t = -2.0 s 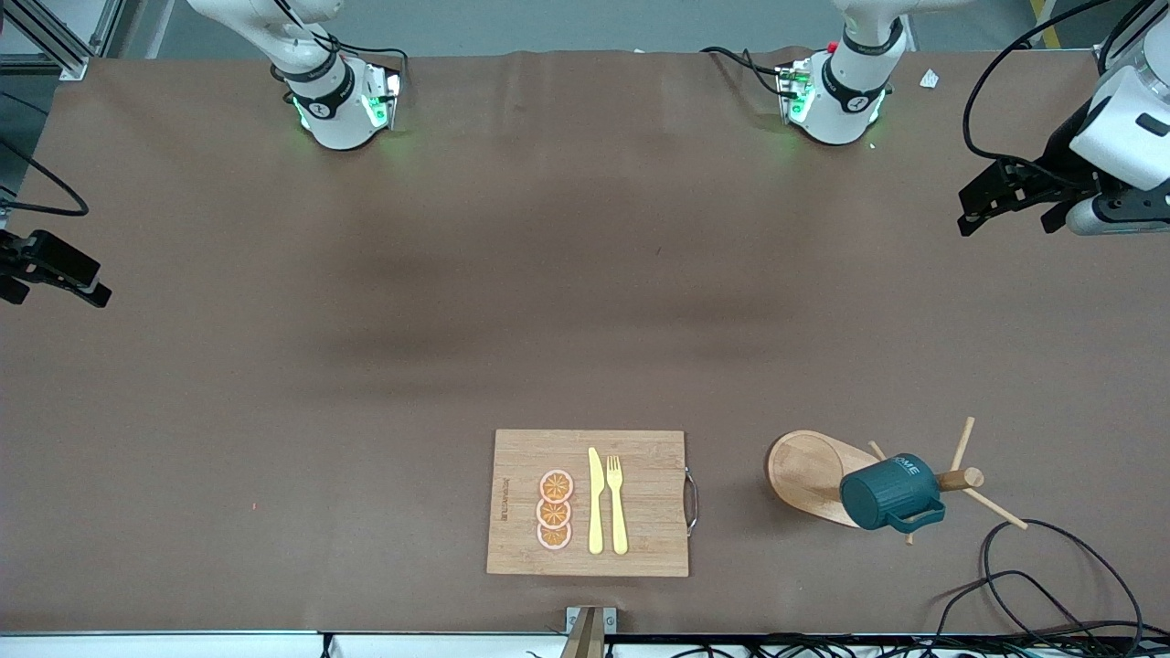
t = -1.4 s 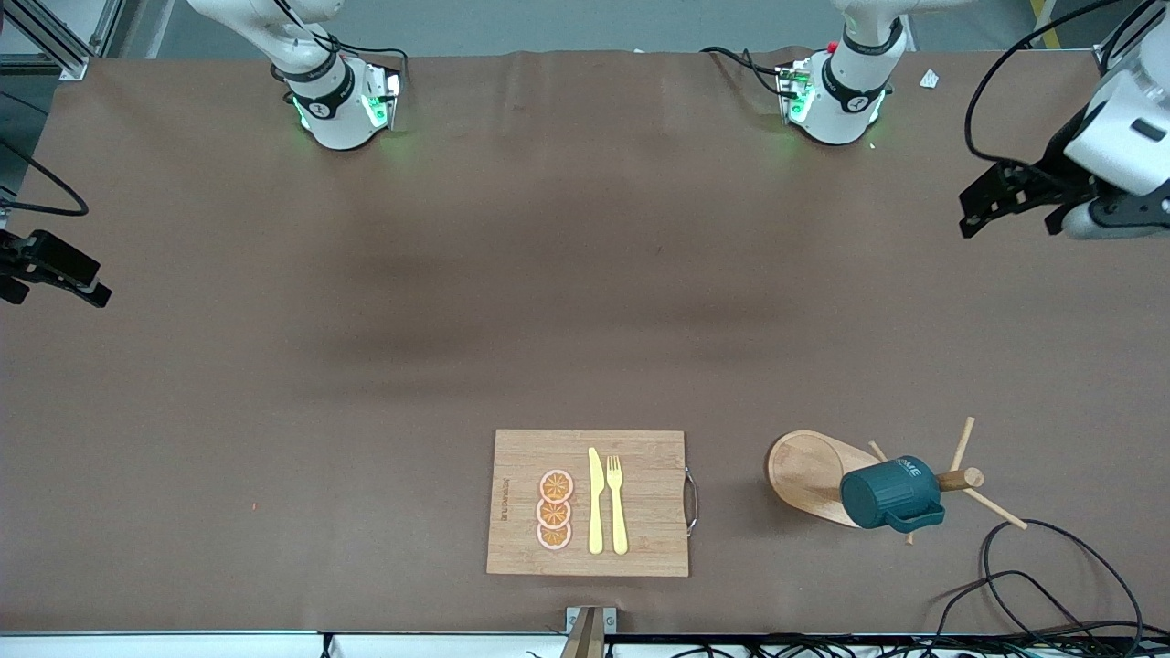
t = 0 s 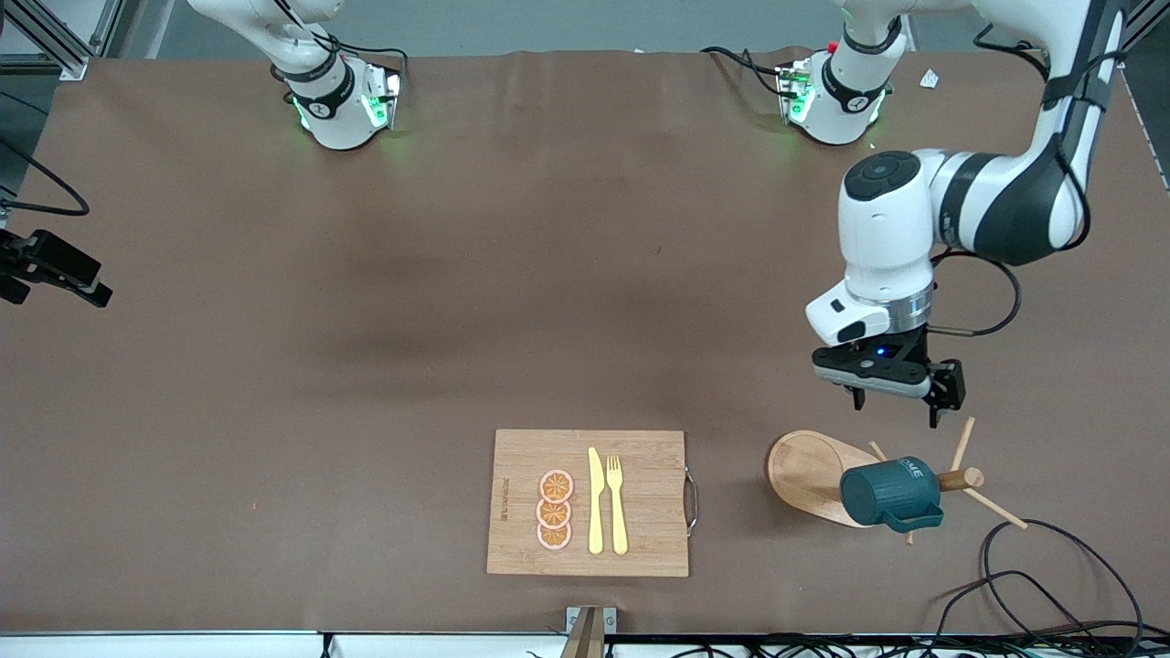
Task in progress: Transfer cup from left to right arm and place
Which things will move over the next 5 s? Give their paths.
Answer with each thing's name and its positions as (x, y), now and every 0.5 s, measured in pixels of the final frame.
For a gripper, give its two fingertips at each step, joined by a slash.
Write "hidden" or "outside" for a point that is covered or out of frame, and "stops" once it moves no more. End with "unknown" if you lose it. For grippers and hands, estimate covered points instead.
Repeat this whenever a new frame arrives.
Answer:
dark teal cup: (890, 493) (894, 495) (897, 487) (898, 484) (897, 485) (895, 487) (893, 489) (890, 491) (884, 494) (878, 495) (852, 481)
robot's left gripper: (862, 408)/(931, 424) (888, 445)/(954, 471) (874, 444)/(939, 470) (868, 443)/(930, 469) (864, 449)/(925, 476) (862, 456)/(923, 483) (860, 466)/(921, 493) (852, 474)/(911, 501) (852, 479)/(903, 505) (850, 478)/(901, 504) (834, 464)/(883, 490)

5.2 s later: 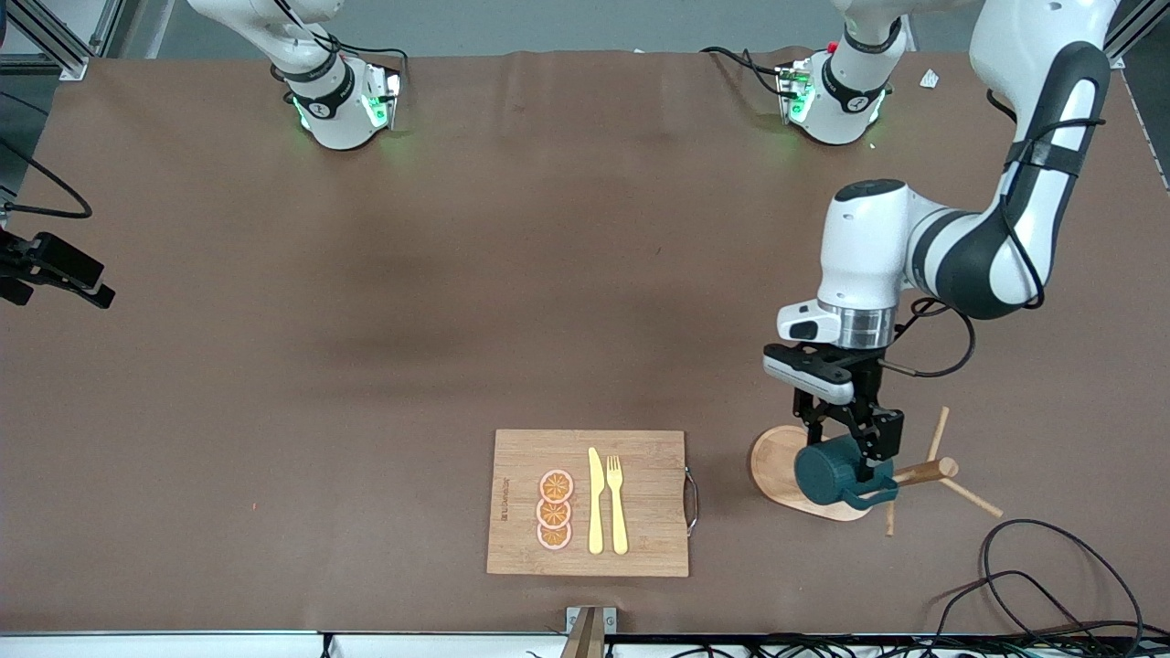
dark teal cup: (839, 473) (777, 440) (713, 410) (659, 382) (631, 359) (640, 347) (642, 333) (640, 322) (630, 317) (623, 315) (610, 308)
robot's left gripper: (814, 453)/(861, 479) (754, 421)/(794, 448) (694, 389)/(724, 418) (638, 361)/(661, 389) (610, 340)/(634, 364) (622, 332)/(642, 354) (629, 320)/(646, 341) (625, 304)/(637, 323) (624, 307)/(626, 325) (618, 304)/(614, 322) (613, 303)/(597, 325)

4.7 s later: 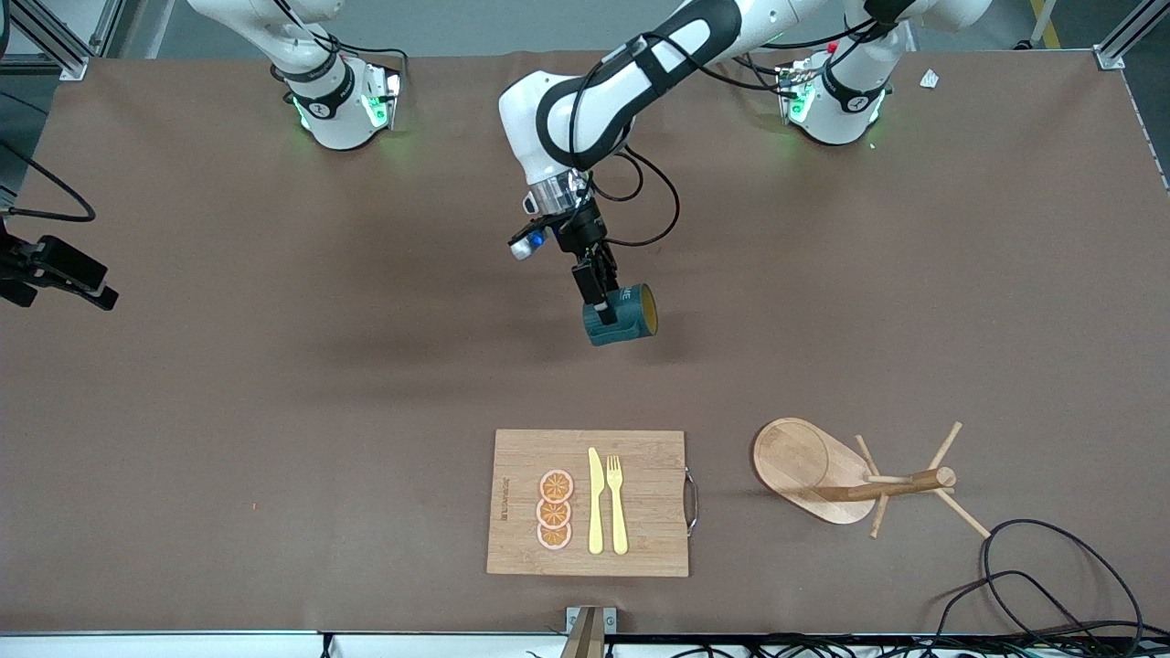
dark teal cup: (620, 314) (605, 304) (597, 288) (589, 282) (591, 294) (594, 302) (591, 305) (583, 301) stops
robot's left gripper: (616, 303)/(609, 322) (607, 290)/(588, 312) (600, 268)/(571, 291) (596, 268)/(564, 288) (602, 282)/(570, 303) (603, 287)/(572, 308) (602, 289)/(571, 311) (596, 276)/(561, 300) (572, 230)/(536, 252) (579, 205)/(553, 229) (676, 261)/(688, 296)
robot's right gripper: (34, 299)/(110, 302) (32, 299)/(108, 302) (32, 299)/(108, 302) (32, 299)/(107, 303) (38, 303)/(112, 306) (38, 303)/(112, 307) (37, 303)/(111, 307) (37, 303)/(111, 306) (39, 303)/(112, 307) (139, 268)/(204, 268) (221, 265)/(285, 267)

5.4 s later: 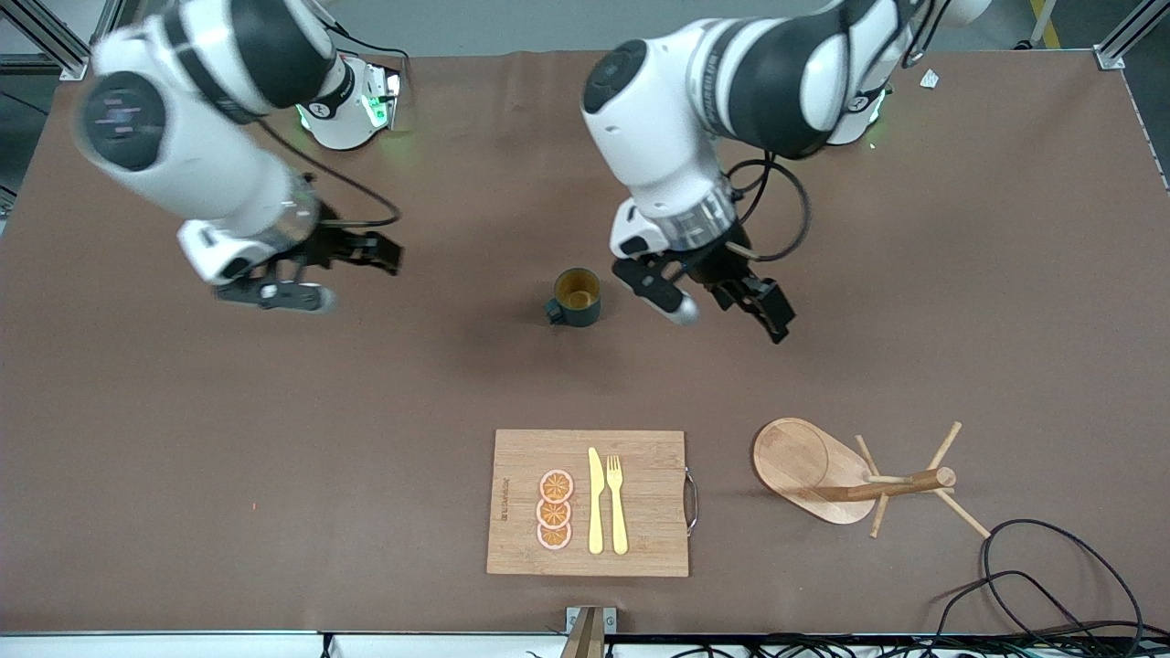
dark teal cup: (576, 298) (576, 298) (576, 298) (576, 298) (566, 306) (466, 370) (363, 406) (293, 418) (288, 405) stops
robot's left gripper: (730, 307)/(778, 337) (776, 327)/(852, 335) (799, 347)/(867, 322) (812, 380)/(844, 324) (880, 401)/(905, 341) (945, 364)/(992, 312) (1017, 287)/(1093, 257) (1012, 236)/(1092, 229) (965, 203)/(1045, 202) (948, 210)/(1027, 210) (947, 213)/(1026, 214)
robot's right gripper: (331, 261)/(392, 268) (494, 242)/(546, 252) (540, 260)/(586, 273) (546, 272)/(574, 283) (549, 289)/(551, 290) (460, 347)/(462, 348) (313, 398)/(314, 400) (270, 396)/(271, 397) (264, 378)/(269, 390) (213, 367)/(235, 411) (150, 381)/(203, 404)

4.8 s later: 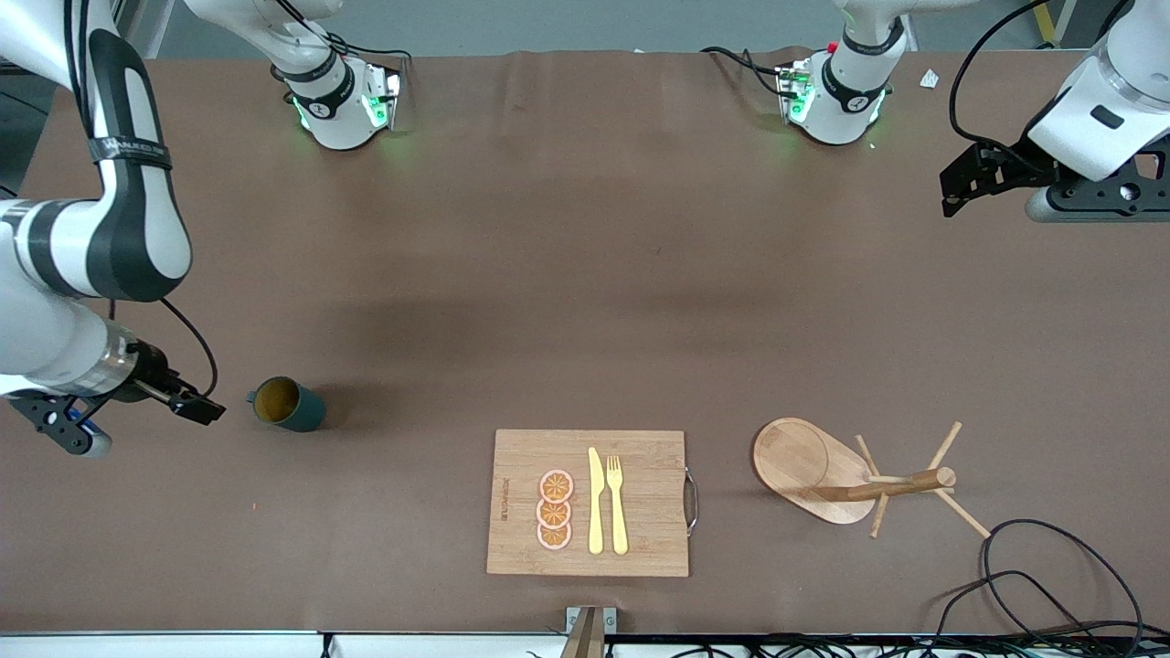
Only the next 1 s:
robot's right gripper: (173, 379)/(215, 412) (113, 375)/(178, 385) (56, 298)/(134, 299)

